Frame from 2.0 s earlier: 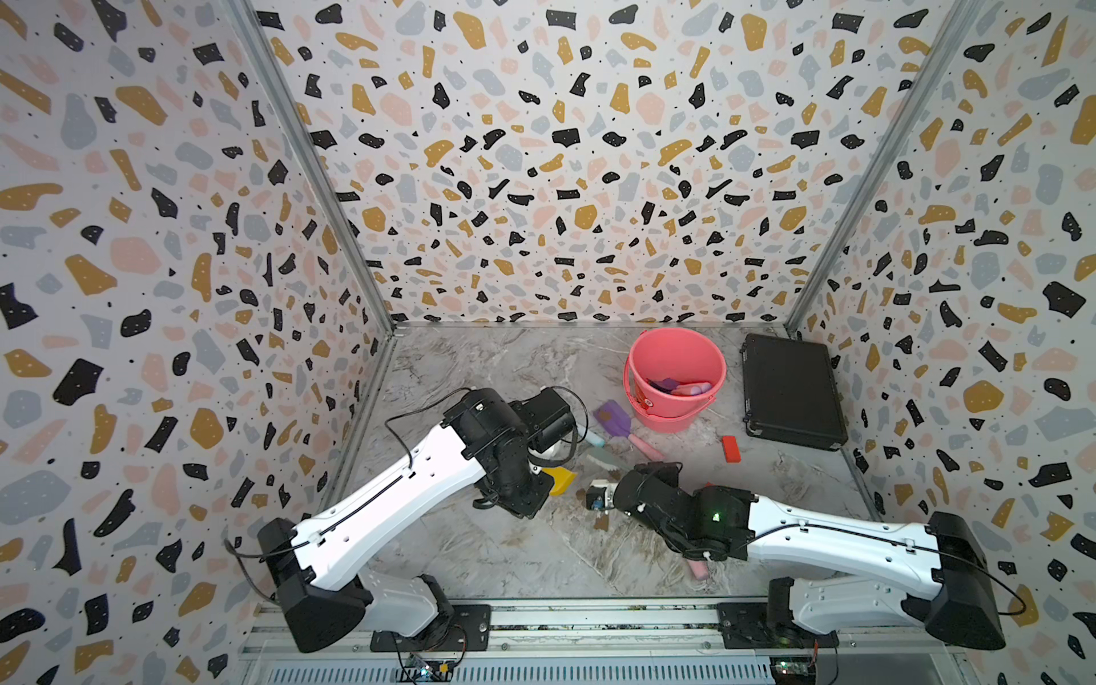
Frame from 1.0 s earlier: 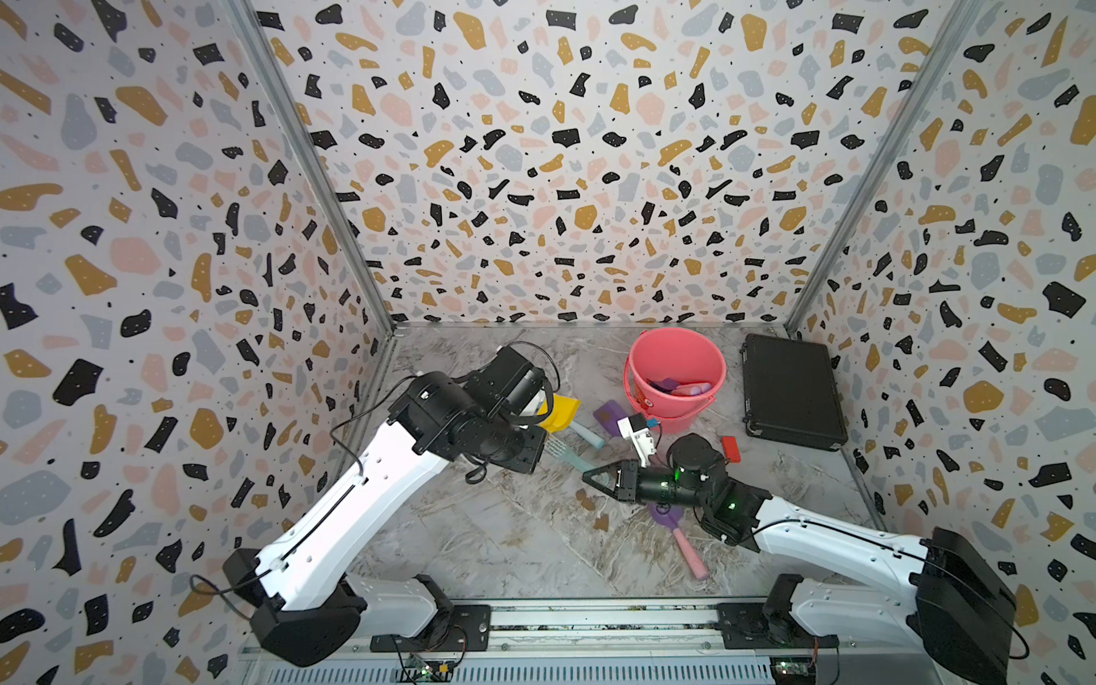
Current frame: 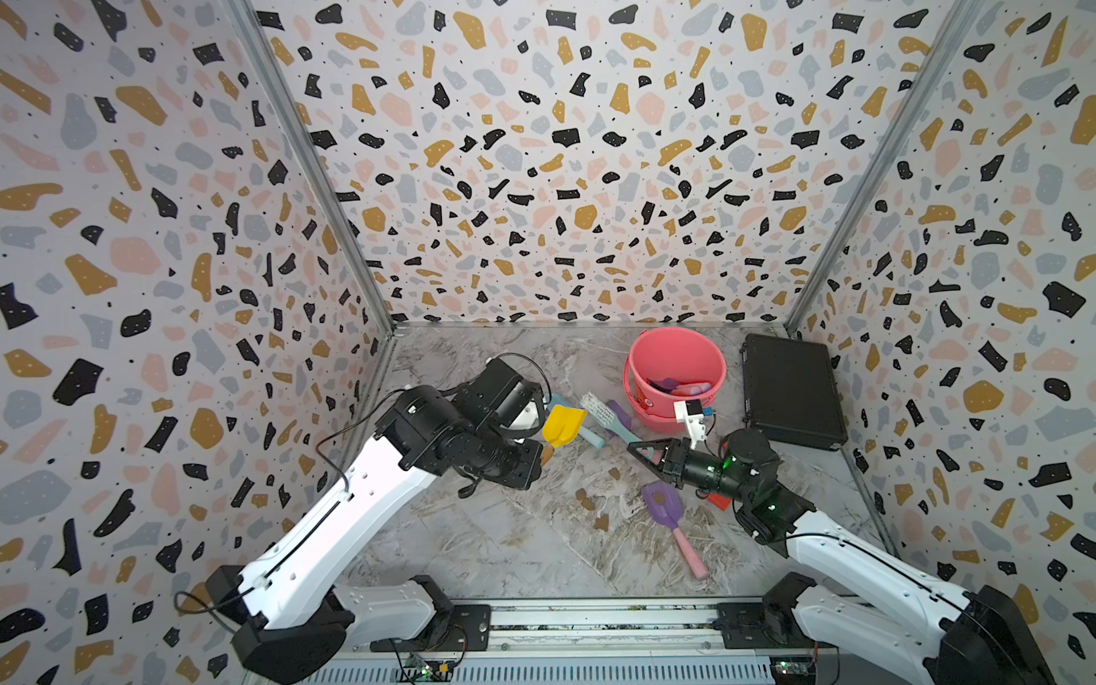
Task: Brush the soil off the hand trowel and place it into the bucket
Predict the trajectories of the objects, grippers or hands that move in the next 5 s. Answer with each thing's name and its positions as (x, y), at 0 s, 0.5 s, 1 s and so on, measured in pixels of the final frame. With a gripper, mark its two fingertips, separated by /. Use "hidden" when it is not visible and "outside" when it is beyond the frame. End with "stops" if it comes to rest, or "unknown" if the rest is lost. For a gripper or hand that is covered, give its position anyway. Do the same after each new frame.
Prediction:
yellow trowel with wooden handle: (550, 444) (555, 450) (560, 456) (571, 432) (619, 373) (658, 352) (676, 361) (680, 370) (676, 377) stops
pale green brush with white bristles: (620, 430) (632, 423) (644, 417) (693, 407) (732, 439) (729, 478) (714, 501) (715, 502) (723, 494) (720, 477) (710, 465)
robot's left gripper: (528, 472)/(539, 474) (545, 466)/(555, 469) (537, 489)/(547, 491) (531, 483)/(541, 486) (621, 394)/(630, 393) (684, 366)/(688, 357) (699, 374)/(701, 365) (708, 381)/(711, 367) (703, 387)/(713, 353) (658, 346)/(688, 313) (531, 432)/(568, 414)
robot's right gripper: (630, 447)/(630, 448) (611, 462)/(611, 463) (648, 431)/(648, 432) (689, 422)/(691, 422) (761, 461)/(764, 462) (725, 526)/(727, 527) (721, 527)/(723, 528) (725, 523)/(727, 524) (732, 520)/(734, 520) (734, 504)/(737, 504) (723, 485)/(725, 486)

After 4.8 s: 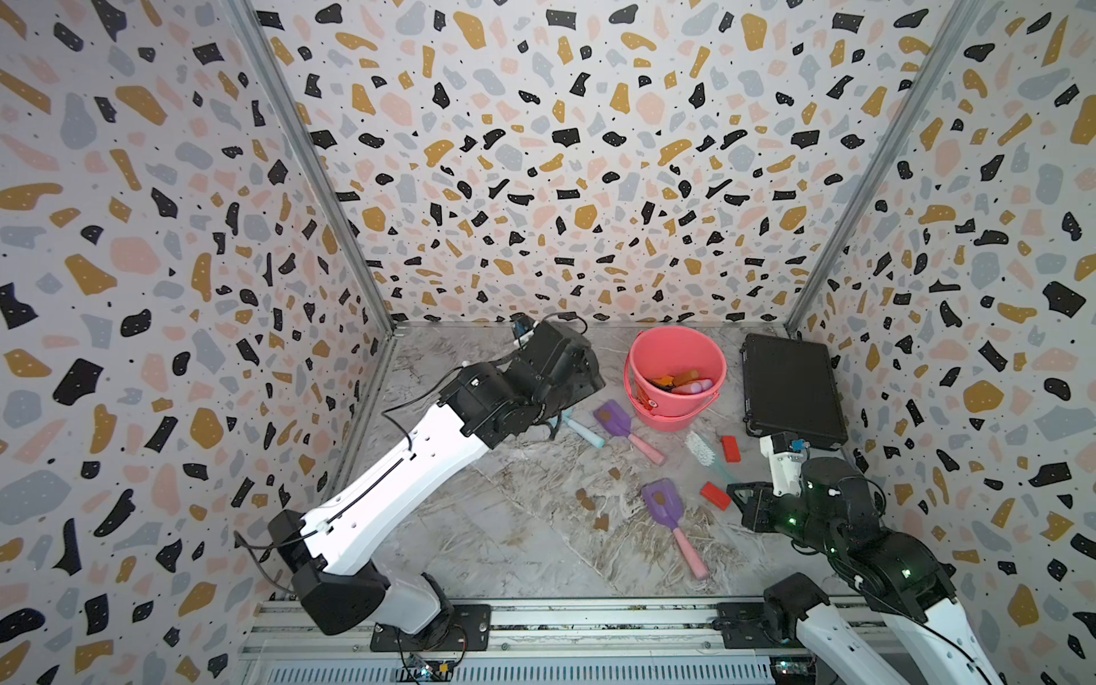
light blue trowel: (569, 420) (569, 420) (569, 420) (569, 423) (565, 428) (549, 446) (535, 470) (529, 501) stops
pale green brush with white bristles: (714, 466) (704, 464) (700, 466) (700, 466) (700, 466) (684, 440) (650, 437) (594, 472) (584, 486) (595, 476) (591, 480)
robot's left gripper: (558, 391)/(595, 370) (545, 448)/(575, 431) (579, 440)/(601, 427) (579, 448)/(595, 441) (567, 453)/(576, 450) (539, 459)/(550, 459) (511, 513)/(523, 516) (502, 539)/(513, 543) (504, 536)/(515, 541) stops
robot's right gripper: (727, 489)/(729, 489) (716, 488)/(719, 488) (712, 488)/(714, 489) (712, 488)/(715, 489) (713, 488)/(716, 488) (716, 450)/(718, 449) (668, 455)/(670, 452) (612, 482)/(613, 478) (595, 496)/(595, 492) (624, 479)/(625, 476) (607, 484)/(607, 481)

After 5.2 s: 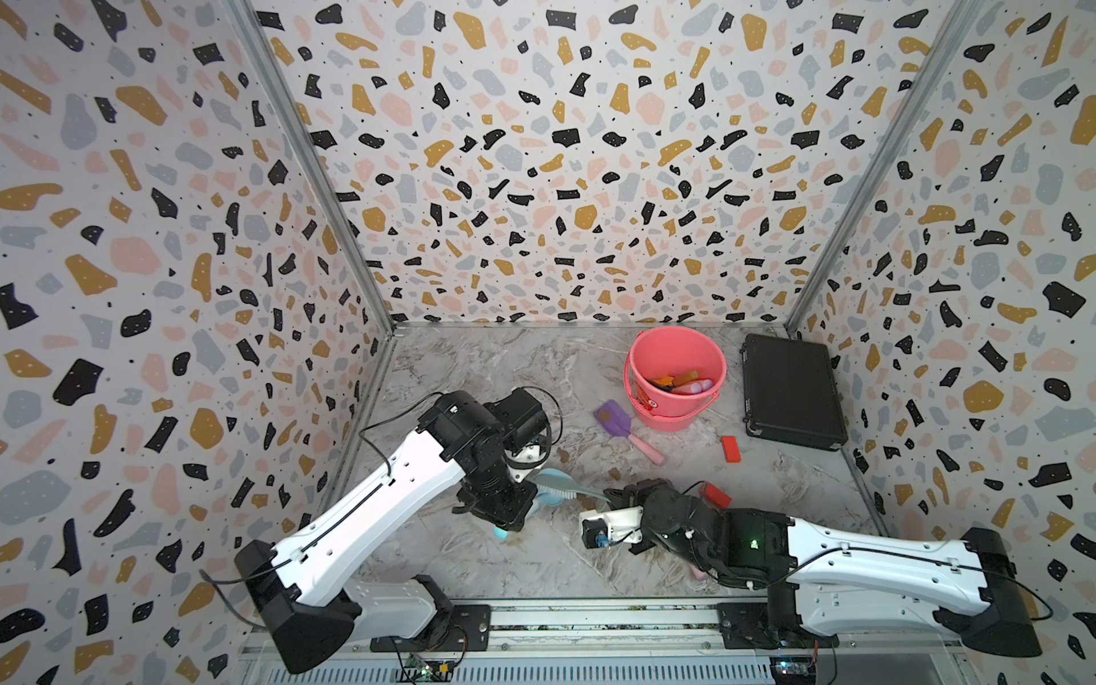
light blue trowel: (536, 498) (536, 491) (539, 451) (542, 445) (550, 449) (553, 446) (555, 450) (558, 461) (557, 468) (554, 477) (555, 453)
pale green brush with white bristles: (582, 490) (605, 478) (608, 460) (593, 465) (607, 447) (616, 452) (610, 469) (642, 416) (615, 445) (603, 465) (629, 462)
robot's left gripper: (509, 523)/(520, 529) (508, 515)/(519, 520) (511, 481)/(522, 485) (518, 472)/(529, 476) (525, 486)/(536, 490) (527, 480)/(538, 484) (531, 488)/(541, 492) (529, 496)/(540, 500) (527, 500)/(537, 505) (525, 506)/(535, 511) (518, 500)/(528, 506)
robot's right gripper: (607, 494)/(607, 491) (626, 486)/(627, 483) (625, 465)/(627, 463) (583, 501)/(585, 500) (611, 462)/(612, 463) (620, 471)/(621, 472) (609, 475)/(609, 476) (653, 441)/(653, 442) (641, 462)/(643, 459) (621, 478)/(621, 474) (658, 456)/(659, 453)

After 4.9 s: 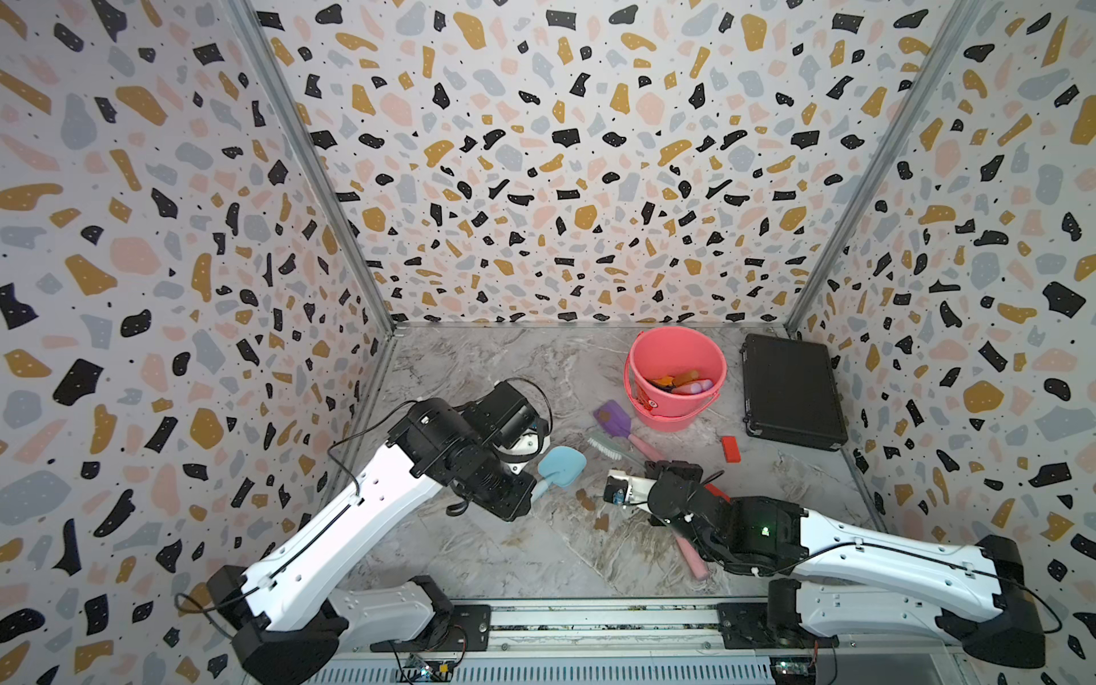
light blue trowel: (546, 478) (592, 355) (634, 324) (686, 312) (690, 344) (683, 370) stops
pale green brush with white bristles: (623, 461) (650, 466) (665, 480) (677, 483) (682, 485) (682, 484) (685, 483) (690, 482) (701, 468) (712, 465) (729, 472)
robot's left gripper: (517, 505)/(527, 511) (578, 393)/(589, 393) (646, 339)/(650, 330) (701, 335)/(702, 324) (709, 358)/(710, 347) (704, 381)/(705, 371) (709, 381)/(711, 363) (710, 377)/(713, 348) (666, 355)/(682, 334) (594, 456)/(611, 443) (645, 469)/(660, 458)
robot's right gripper: (649, 465)/(650, 462) (670, 485)/(673, 484) (679, 508)/(681, 507) (692, 511)/(694, 510) (695, 514)/(698, 513) (696, 515)/(698, 514) (699, 511)/(701, 511) (700, 513)/(703, 512) (720, 494)/(723, 493) (720, 489)/(723, 489) (735, 499)/(738, 500)

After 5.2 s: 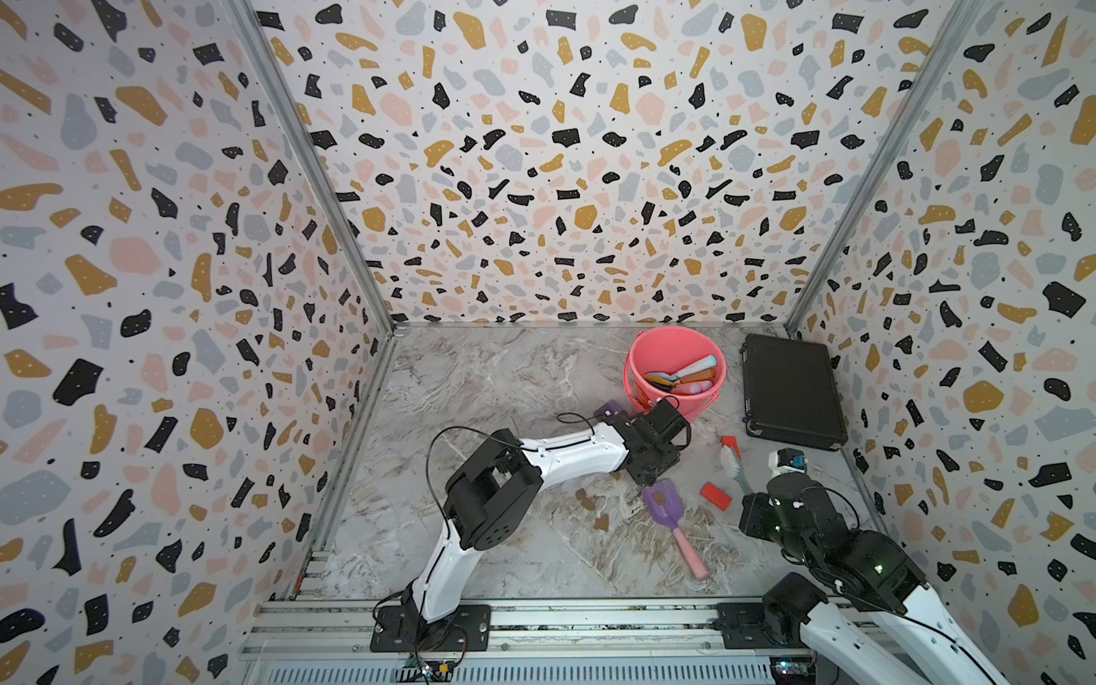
square purple trowel with pink handle: (627, 432) (627, 432) (627, 432) (625, 428) (606, 447) (573, 481) (556, 509) (550, 522) stops
pale green brush with white bristles: (738, 474) (745, 473) (745, 473) (726, 461) (685, 456) (637, 458) (606, 485) (600, 500) (608, 478) (598, 496) (608, 477)
robot's left gripper: (655, 471)/(670, 459) (648, 468)/(667, 455) (641, 473)/(651, 467) (629, 471)/(639, 467) (589, 492)/(601, 492) (545, 531)/(557, 533) (524, 559)/(536, 563) (517, 567)/(529, 571) (515, 567)/(527, 571) (516, 562)/(528, 566) (518, 559)/(530, 562)
robot's right gripper: (745, 500)/(748, 501) (751, 496)/(754, 497) (751, 497)/(754, 498) (743, 492)/(746, 493) (696, 457)/(698, 456) (664, 464)/(665, 461) (626, 481)/(627, 477) (621, 510)/(622, 506) (640, 478)/(640, 475) (621, 506)/(622, 503) (636, 478)/(637, 475)

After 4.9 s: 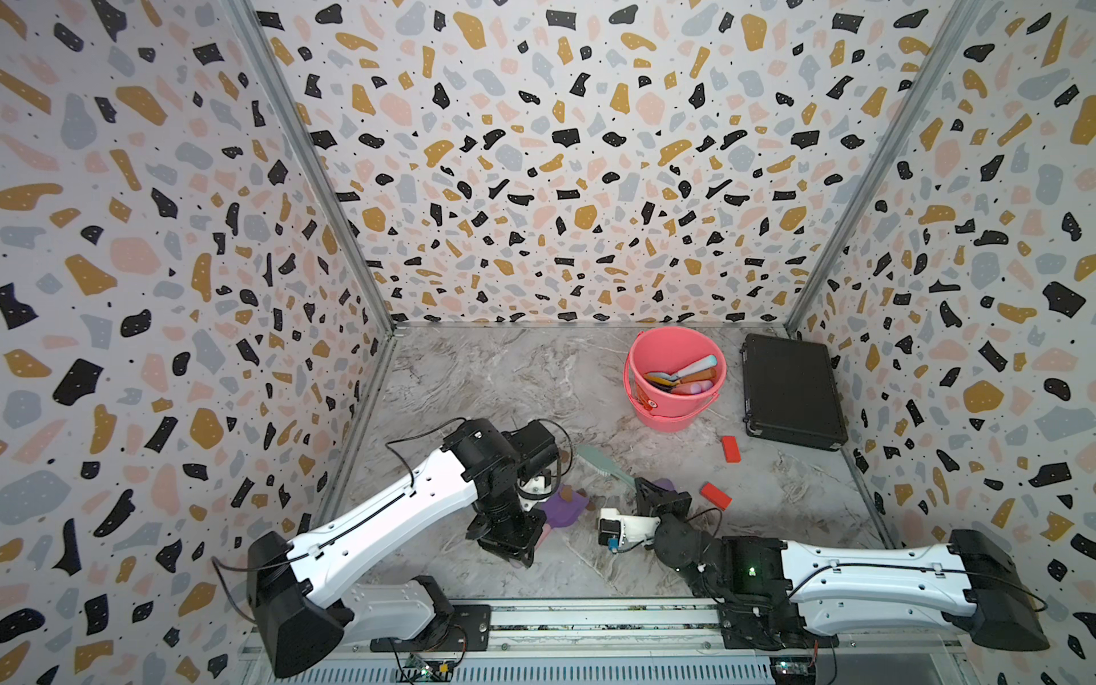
square purple trowel with pink handle: (550, 521) (548, 514) (547, 510) (545, 504) (542, 494) (544, 488) (536, 455) (541, 389) (552, 408) (556, 416) (560, 413)
pale green brush with white bristles: (613, 471) (589, 502) (593, 497) (609, 479) (620, 462) (611, 465) (634, 419) (594, 461) (606, 431) stops
robot's left gripper: (517, 561)/(529, 564) (522, 550)/(534, 553) (524, 539)/(536, 541) (515, 529)/(527, 531) (515, 518)/(527, 521) (517, 500)/(529, 503) (508, 472)/(520, 476) (508, 427)/(520, 430) (518, 449)/(530, 452) (526, 454)/(537, 456) (529, 449)/(540, 450)
robot's right gripper: (638, 482)/(639, 479) (615, 506)/(616, 503) (618, 503)/(618, 500) (636, 485)/(636, 482) (633, 469)/(634, 467) (627, 481)/(627, 479) (660, 434)/(663, 432) (606, 476)/(607, 477) (614, 433)/(614, 434) stops

